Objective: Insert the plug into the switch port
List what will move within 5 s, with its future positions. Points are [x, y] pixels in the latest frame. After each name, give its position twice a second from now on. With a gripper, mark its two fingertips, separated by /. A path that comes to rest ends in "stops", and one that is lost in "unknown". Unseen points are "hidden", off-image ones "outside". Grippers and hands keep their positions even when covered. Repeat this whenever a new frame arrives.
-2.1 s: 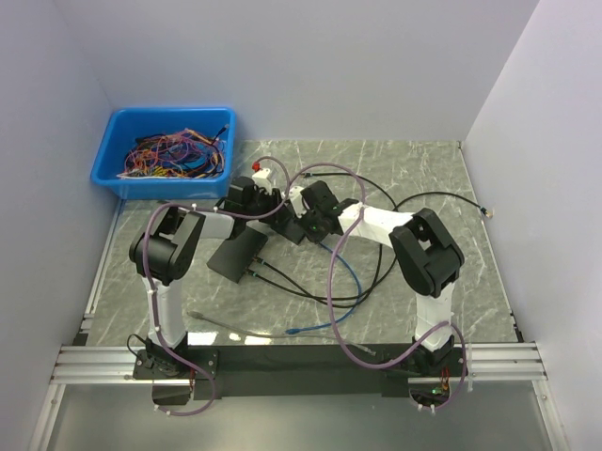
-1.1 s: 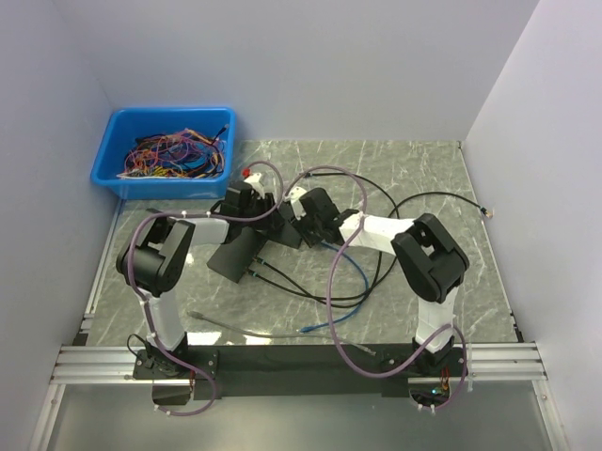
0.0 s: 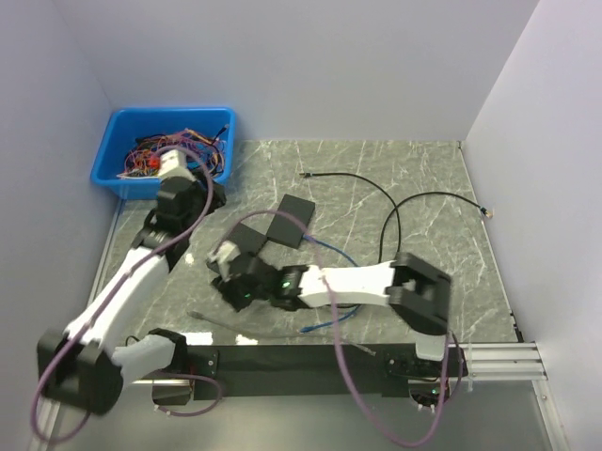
grey ethernet cable: [280, 336] [280, 336] [288, 329] [311, 309] [339, 293] [340, 290] [330, 296] [325, 298] [325, 298] [323, 295] [318, 290]
robot's left gripper: [206, 194]/[222, 186] [178, 206]/[198, 196] [176, 213]/[196, 203] [173, 204]/[193, 195] [208, 203]/[224, 199] [251, 200]/[257, 204] [263, 214]/[266, 222] [271, 220]/[274, 228] [277, 222]/[279, 228] [280, 218]/[280, 218] [272, 205]/[272, 205]
robot's right gripper: [223, 298]/[232, 287] [196, 324]/[204, 310] [195, 319]/[195, 319] [213, 268]/[213, 268] [293, 201]/[293, 201] [295, 222]/[295, 222] [288, 232]/[288, 232] [284, 235]/[284, 235] [282, 234]/[282, 234] [280, 232]/[280, 228] [282, 223]/[288, 211]

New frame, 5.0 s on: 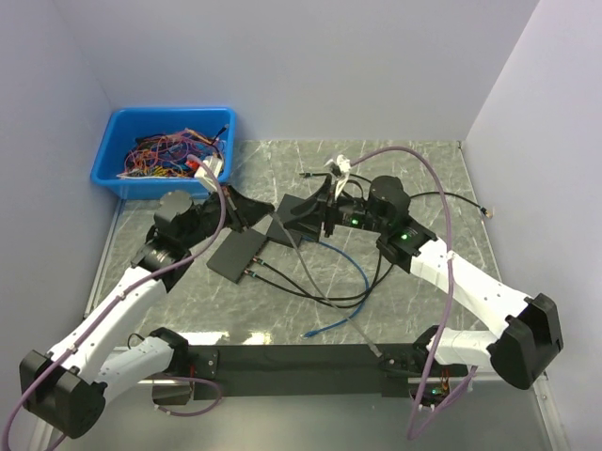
grey ethernet cable: [318, 289] [316, 291] [316, 291] [316, 291] [325, 293] [334, 294] [343, 303] [340, 302] stops
blue ethernet cable: [367, 290] [367, 290] [367, 290] [367, 290] [367, 290] [367, 290] [367, 290] [365, 290] [357, 295] [355, 298] [353, 299]
robot's left gripper: [272, 205]/[272, 205] [272, 209]/[272, 209] [272, 208]/[272, 208] [272, 208]/[272, 208] [272, 208]/[272, 208] [264, 209]/[278, 206] [268, 196]/[281, 193] [282, 198]/[292, 197] [288, 200]/[296, 199] [283, 207]/[292, 206] [283, 208]/[291, 208]
robot's right gripper: [283, 224]/[289, 212] [267, 222]/[275, 214] [272, 220]/[274, 218] [270, 221]/[275, 215] [271, 219]/[273, 217] [309, 202]/[311, 201] [329, 234]/[332, 233] [308, 233]/[311, 233] [303, 240]/[306, 239] stops

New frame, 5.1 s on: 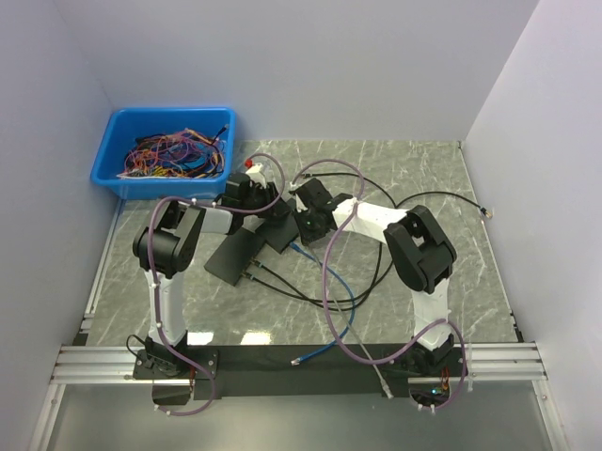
black network switch: [281, 225] [281, 225] [279, 223] [281, 220] [278, 219] [278, 221] [279, 224] [279, 224] [278, 221] [272, 208] [272, 208]
grey ethernet cable: [338, 305] [338, 305] [340, 301] [342, 296] [342, 296] [341, 297] [343, 300] [345, 301] [344, 297] [338, 280] [338, 281]
blue ethernet cable: [353, 300] [352, 300] [349, 300] [347, 297] [339, 300] [319, 308] [324, 308] [333, 304] [330, 303] [319, 292] [319, 291]
robot's left gripper: [283, 208]/[290, 209] [283, 208]/[290, 209] [282, 207]/[290, 208] [281, 205]/[288, 206] [284, 203]/[291, 205] [283, 204]/[290, 206] [281, 211]/[288, 212] [281, 210]/[289, 211] [283, 205]/[290, 205] [273, 190]/[281, 190] [270, 194]/[282, 192]
robot's right gripper: [303, 242]/[305, 242] [303, 241]/[305, 240] [303, 238]/[305, 237] [308, 231]/[311, 230] [296, 238]/[297, 237] [296, 237]/[298, 236] [299, 238]/[301, 236] [298, 238]/[299, 237] [297, 236]/[299, 234] [286, 220]/[288, 218] [282, 215]/[292, 209]

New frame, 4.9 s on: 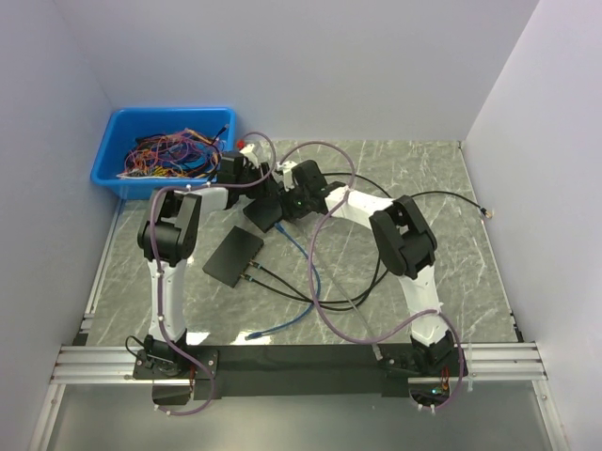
grey ethernet cable: [337, 279] [343, 290] stops
robot's left gripper: [271, 192]/[282, 191] [272, 187]/[288, 186] [234, 163]/[254, 161] [170, 219]/[189, 209] [161, 239]/[184, 228] [168, 223]/[192, 215] [167, 219]/[190, 213] [169, 214]/[199, 210] stops
robot's right gripper: [283, 217]/[292, 211] [283, 206]/[300, 196] [283, 231]/[301, 219] [270, 288]/[285, 268] [280, 298]/[295, 277] [279, 300]/[294, 279] [278, 302]/[292, 282] [278, 304]/[292, 284] [299, 308]/[316, 293] [307, 303]/[327, 290] [310, 304]/[330, 293]

